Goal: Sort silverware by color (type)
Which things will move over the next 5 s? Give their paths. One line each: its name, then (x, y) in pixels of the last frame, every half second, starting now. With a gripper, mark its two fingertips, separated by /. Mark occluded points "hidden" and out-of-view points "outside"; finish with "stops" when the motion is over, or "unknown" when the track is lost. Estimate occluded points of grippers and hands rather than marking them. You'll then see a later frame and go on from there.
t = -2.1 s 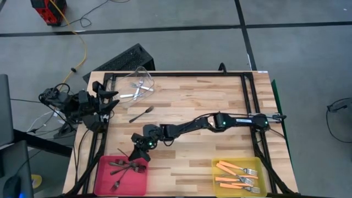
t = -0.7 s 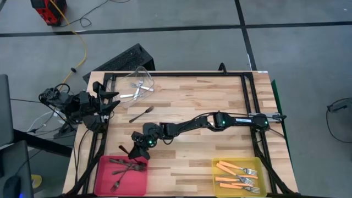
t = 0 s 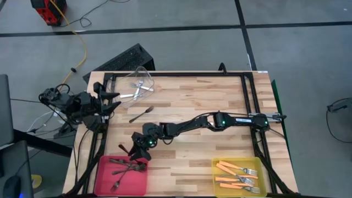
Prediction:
black metal fork: (131, 155) (131, 159) (132, 163) stops
black metal fork: (142, 114) (142, 114) (142, 114) (142, 114) (142, 114) (142, 114) (142, 114) (142, 115) (142, 118) (145, 123) (147, 123)
robot's left gripper: (120, 94)/(121, 102) (121, 96)/(122, 103) (123, 98)/(124, 105) (125, 99)/(127, 105) (136, 106)/(139, 112) (140, 104)/(143, 109) (141, 105)/(144, 110) (139, 106)/(142, 111) (147, 116)/(148, 122) (158, 124)/(158, 130) (152, 120)/(152, 125)
robot's right gripper: (129, 160)/(128, 156) (132, 161)/(130, 156) (130, 151)/(128, 146) (156, 132)/(155, 127) (188, 125)/(188, 118) (194, 125)/(195, 118) (196, 132)/(196, 124) stops

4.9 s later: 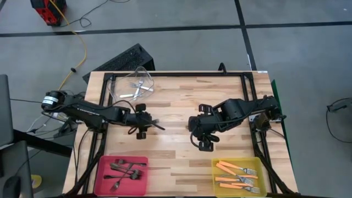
black metal fork: (147, 123) (147, 123) (147, 123) (148, 124) (151, 122) (146, 122) (145, 120) (145, 117) (145, 114) (147, 113) (150, 112)
robot's left gripper: (152, 119)/(152, 125) (148, 118)/(149, 124) (147, 120)/(148, 125) (146, 124)/(146, 124) (153, 121)/(153, 121) (147, 122)/(147, 122) (144, 120)/(144, 120) (147, 119)/(147, 119) (150, 114)/(150, 114) (150, 112)/(150, 112) (154, 112)/(154, 112)
robot's right gripper: (197, 136)/(197, 127) (196, 135)/(196, 126) (196, 135)/(196, 127) (194, 135)/(195, 127) (192, 141)/(191, 132) (197, 135)/(197, 129) (188, 128)/(189, 122) (165, 129)/(168, 119) (153, 125)/(158, 113) (152, 116)/(158, 105) (152, 113)/(158, 103)

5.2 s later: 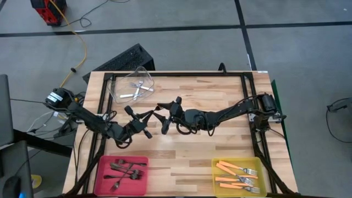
black metal fork: (151, 112) (152, 112) (155, 111) (160, 107) (159, 114) (146, 139) (133, 164) (125, 172) stops
robot's left gripper: (153, 111)/(153, 111) (153, 111)/(153, 111) (153, 112)/(154, 114) (146, 109)/(149, 114) (133, 109)/(134, 115) (121, 108)/(119, 114) (118, 105)/(115, 111) (120, 100)/(117, 105) (122, 100)/(121, 105) stops
robot's right gripper: (152, 113)/(157, 104) (155, 109)/(156, 107) (156, 109)/(156, 108) (160, 103)/(160, 103) (165, 107)/(165, 106) (152, 134)/(152, 133) (134, 162)/(134, 162) (127, 165)/(126, 165) (127, 163)/(127, 163) (125, 167)/(125, 166) (126, 166)/(126, 166)

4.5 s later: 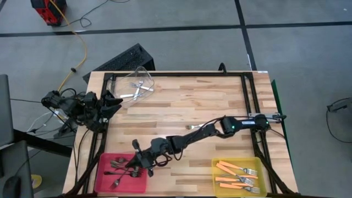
robot's left gripper: (123, 100)/(121, 105) (123, 100)/(122, 105) (123, 100)/(122, 105) (124, 101)/(123, 106) (124, 101)/(123, 106) (124, 101)/(123, 106) (125, 102)/(123, 107) (126, 103)/(125, 109) (126, 105)/(125, 111) stops
robot's right gripper: (125, 167)/(125, 166) (126, 166)/(126, 166) (127, 166)/(127, 166) (128, 167)/(128, 165) (129, 168)/(127, 164) (127, 163)/(125, 158) (134, 144)/(131, 137) (176, 117)/(175, 111) (216, 108)/(217, 102) (211, 114)/(213, 109) (197, 124)/(198, 116)

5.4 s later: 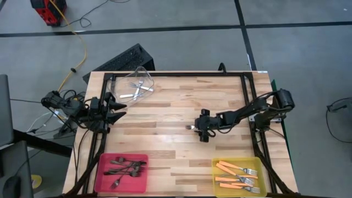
white-handled fork: (200, 126) (200, 126) (199, 127) hidden hidden (169, 136) (169, 136) (169, 136) (168, 135) (166, 130) (162, 122)
robot's right gripper: (195, 131)/(195, 122) (197, 131)/(197, 125) (197, 128)/(197, 126) (185, 125)/(185, 124) (173, 120)/(173, 119) (174, 133)/(174, 127) (171, 136)/(169, 128) (172, 139)/(170, 132) (175, 134)/(174, 130) (170, 132)/(170, 132) (166, 124)/(166, 123)

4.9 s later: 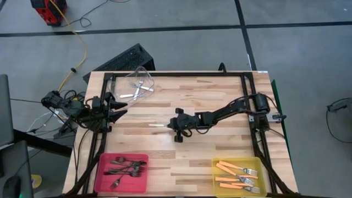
white-handled fork: (163, 125) (161, 113) (175, 108) (179, 112) (179, 114) (162, 107) (150, 94) (150, 83) (145, 77) (140, 72) (134, 80)
robot's right gripper: (167, 128)/(167, 127) (166, 114)/(166, 114) (181, 110)/(181, 110) (200, 115)/(201, 114) (182, 119)/(183, 119) (165, 111)/(166, 110) (153, 99)/(153, 98) (152, 87)/(152, 86) (147, 84)/(147, 83) (144, 75)/(144, 75) (137, 82)/(137, 82)

